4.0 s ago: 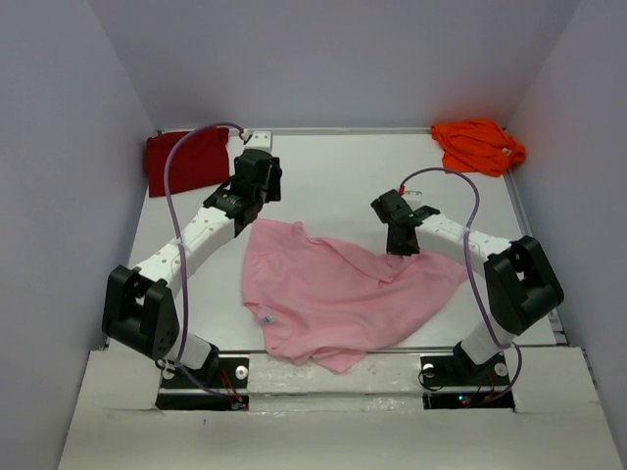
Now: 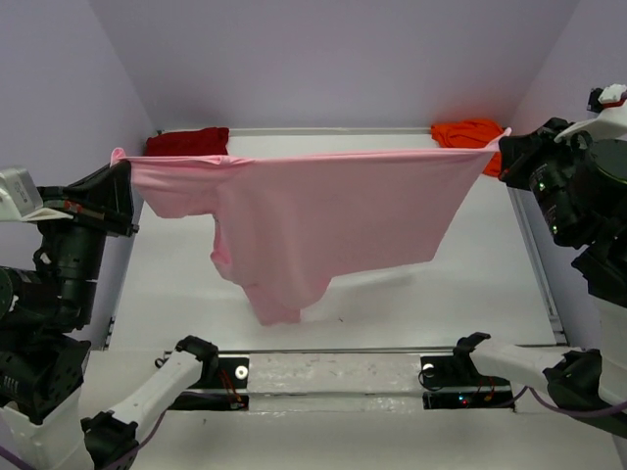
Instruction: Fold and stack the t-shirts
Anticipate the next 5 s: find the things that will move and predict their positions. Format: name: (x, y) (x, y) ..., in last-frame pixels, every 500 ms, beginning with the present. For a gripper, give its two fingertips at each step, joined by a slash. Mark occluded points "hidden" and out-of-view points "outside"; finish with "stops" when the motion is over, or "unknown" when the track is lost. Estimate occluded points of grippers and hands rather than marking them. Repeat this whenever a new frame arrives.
pink t-shirt: (301, 218) (321, 224) (326, 230) (322, 232) (321, 231) (318, 226) (313, 224) (313, 234) (315, 238) (315, 241) (312, 227)
left gripper: (124, 160)/(128, 163) (158, 129)/(162, 131) (213, 143)/(217, 143) (248, 170)/(252, 170) (256, 174)/(260, 174) (253, 160)/(257, 160) (241, 153)/(245, 153) (253, 179)/(257, 179) (244, 183)/(248, 183) (251, 203)/(255, 203) (250, 153)/(254, 153)
right gripper: (500, 141)/(502, 145) (456, 132)/(459, 135) (411, 148)/(415, 148) (384, 166)/(388, 166) (375, 171)/(379, 171) (377, 162)/(381, 162) (383, 156)/(386, 156) (390, 182)/(394, 182) (399, 190)/(403, 190) (400, 202)/(404, 202) (384, 158)/(388, 158)

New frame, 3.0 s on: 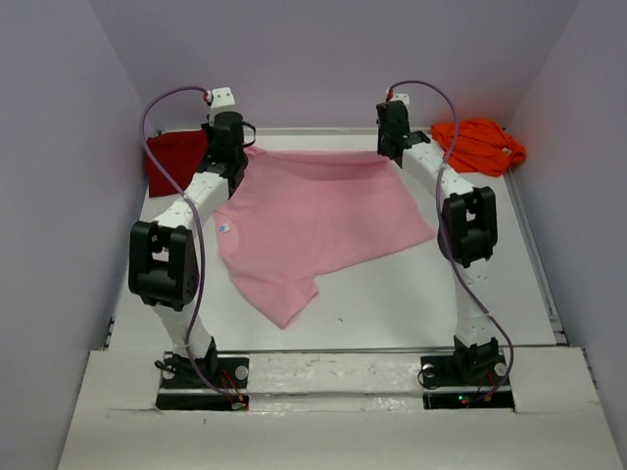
pink t-shirt: (313, 223) (313, 234) (315, 238) (315, 241) (312, 228) (310, 221) (312, 227) (312, 233) (313, 235) (314, 237) (316, 240)
left gripper: (240, 152)/(244, 152) (252, 178)/(256, 178) (244, 182)/(248, 182) (250, 201)/(254, 201) (250, 156)/(254, 156) (243, 144)/(247, 144) (240, 163)/(244, 163) (239, 171)/(242, 171) (241, 181)/(245, 181) (246, 191)/(250, 191) (249, 200)/(253, 200)
right gripper: (382, 155)/(386, 155) (390, 181)/(394, 181) (399, 189)/(403, 189) (400, 201)/(404, 201) (385, 161)/(389, 161) (378, 142)/(382, 142) (379, 164)/(383, 164) (386, 168)/(390, 168) (390, 172)/(394, 172) (393, 191)/(397, 191) (385, 202)/(406, 202)

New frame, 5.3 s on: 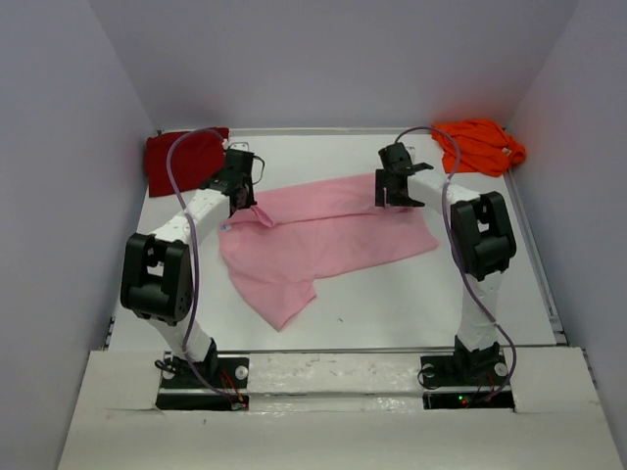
pink t-shirt: (316, 242) (316, 242) (316, 242) (316, 242) (316, 242) (316, 242) (316, 242) (320, 234) (323, 226) stops
left gripper: (250, 206)/(254, 206) (258, 218)/(262, 218) (250, 227)/(263, 226) (245, 227)/(270, 225) (251, 207)/(275, 204) (250, 207)/(274, 204) (246, 213)/(269, 210) (248, 205)/(272, 202) (248, 194)/(273, 191) (221, 161)/(265, 158) (213, 180)/(265, 178)
right gripper: (379, 207)/(411, 207) (379, 201)/(411, 201) (377, 200)/(410, 200) (373, 198)/(406, 198) (363, 187)/(396, 186) (356, 189)/(389, 187) (355, 191)/(388, 189) (362, 187)/(395, 188) (372, 184)/(405, 187) (380, 176)/(417, 181) (393, 203)/(433, 214)

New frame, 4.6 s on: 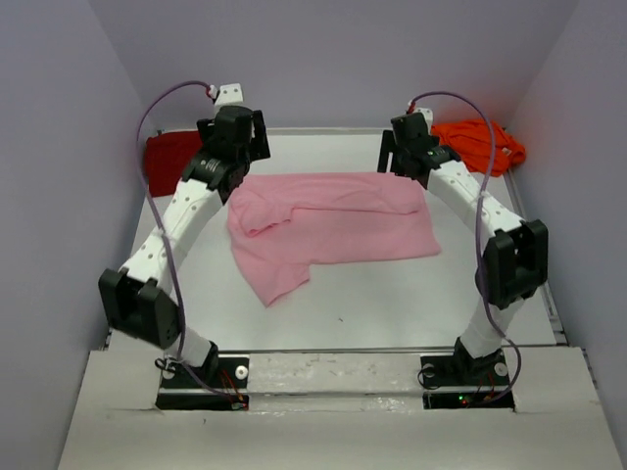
left gripper: (209, 147)/(264, 143) (214, 189)/(265, 187) (219, 230)/(266, 231) (220, 235)/(268, 236) (221, 237)/(269, 238) stops
right gripper: (381, 172)/(420, 178) (396, 212)/(436, 224) (410, 251)/(452, 269) (408, 247)/(451, 265) (404, 240)/(447, 256) (408, 247)/(449, 259) (411, 247)/(451, 256) (410, 245)/(449, 251) (414, 248)/(438, 250) (413, 245)/(439, 254) (411, 242)/(445, 259)

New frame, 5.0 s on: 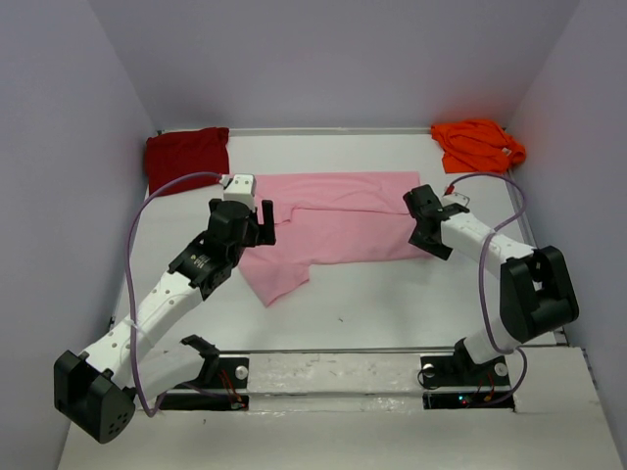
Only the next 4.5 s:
left gripper: (221, 240)/(270, 241) (221, 241)/(270, 242) (221, 241)/(270, 242) (221, 241)/(270, 242) (221, 241)/(270, 242) (221, 241)/(270, 242) (225, 247)/(271, 251) (253, 262)/(287, 273) (269, 284)/(297, 299) (269, 285)/(296, 299)
right gripper: (411, 242)/(446, 259) (417, 245)/(446, 261) (421, 245)/(444, 258) (424, 244)/(448, 258) (425, 245)/(447, 258) (433, 251)/(440, 254) (433, 250)/(438, 252) (424, 232)/(428, 235) (420, 228)/(424, 231) (418, 228)/(422, 231)

